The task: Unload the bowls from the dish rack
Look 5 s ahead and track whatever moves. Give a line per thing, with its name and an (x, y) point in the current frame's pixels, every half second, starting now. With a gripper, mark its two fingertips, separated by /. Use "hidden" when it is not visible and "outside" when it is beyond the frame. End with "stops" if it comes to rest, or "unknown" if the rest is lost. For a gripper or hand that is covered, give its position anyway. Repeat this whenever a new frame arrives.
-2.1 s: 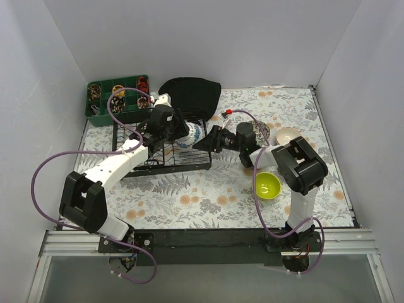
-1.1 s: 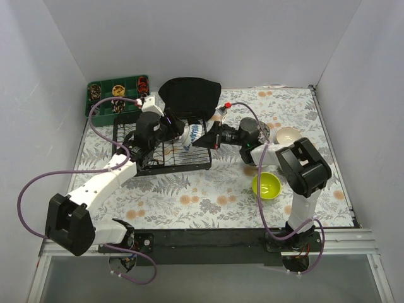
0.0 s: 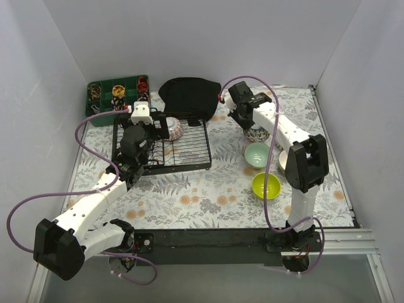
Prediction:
red patterned bowl with blue interior: (173, 129) (173, 129) (173, 129) (173, 129) (173, 129) (173, 129) (173, 131) (185, 135) (186, 136) hidden hidden
robot's left gripper: (139, 119)/(164, 119) (138, 118)/(164, 118) (137, 117)/(163, 117) (138, 117)/(163, 117) (145, 120)/(170, 123) (167, 116)/(189, 119) (172, 123)/(189, 125) (187, 126)/(204, 129) (182, 123)/(201, 133) (181, 123)/(197, 137) (179, 127)/(193, 140)
robot's right gripper: (248, 127)/(248, 127) (254, 136)/(254, 136) (255, 140)/(255, 140) (253, 144)/(257, 135) (242, 137)/(255, 126) (238, 158)/(253, 150) (237, 161)/(252, 153) (238, 162)/(253, 154) (236, 164)/(250, 155) stops

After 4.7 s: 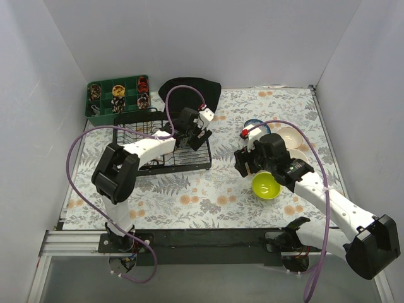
robot's left gripper: (182, 127)/(197, 141) (177, 124)/(192, 136) (177, 121)/(193, 135) (177, 125)/(190, 140) (178, 122)/(191, 137) (178, 121)/(190, 137) (179, 122)/(186, 133) (182, 124)/(187, 129) (181, 120)/(189, 126) (175, 108)/(192, 111) (175, 118)/(190, 119)
robot's right gripper: (235, 166)/(249, 156) (235, 168)/(248, 158) (234, 169)/(247, 160) (234, 170)/(246, 160) (233, 171)/(246, 161) (232, 172)/(245, 163) (232, 173)/(244, 164) stops

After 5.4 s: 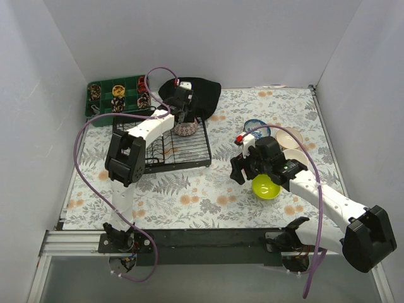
red patterned bowl with blue interior: (186, 127) (183, 132) (184, 130) (186, 126) (186, 127) (189, 129) (194, 129) hidden hidden hidden hidden
robot's left gripper: (179, 118)/(189, 118) (175, 126)/(186, 126) (176, 120)/(187, 119) (172, 121)/(182, 119) (174, 125)/(183, 120) (177, 124)/(182, 121) (158, 121)/(172, 118) (133, 132)/(154, 130) (128, 133)/(150, 131) stops
robot's right gripper: (230, 176)/(242, 166) (219, 169)/(230, 162) (202, 153)/(212, 149) (195, 141)/(202, 139) (188, 135)/(192, 132) (189, 136)/(189, 136) (198, 134)/(198, 134) (236, 119)/(236, 119) (256, 132)/(256, 132) (260, 140)/(260, 139) (254, 145)/(260, 131)

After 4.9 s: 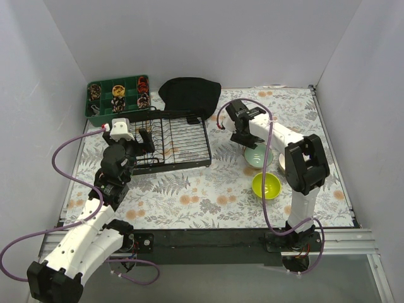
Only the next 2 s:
robot's left gripper: (128, 133)/(150, 131) (123, 133)/(148, 131) (107, 155)/(129, 149) (107, 165)/(125, 156) (106, 165)/(124, 156)
robot's right gripper: (256, 145)/(261, 133) (261, 126)/(284, 113) (287, 156)/(313, 155) (293, 160)/(318, 163) (290, 160)/(315, 161)

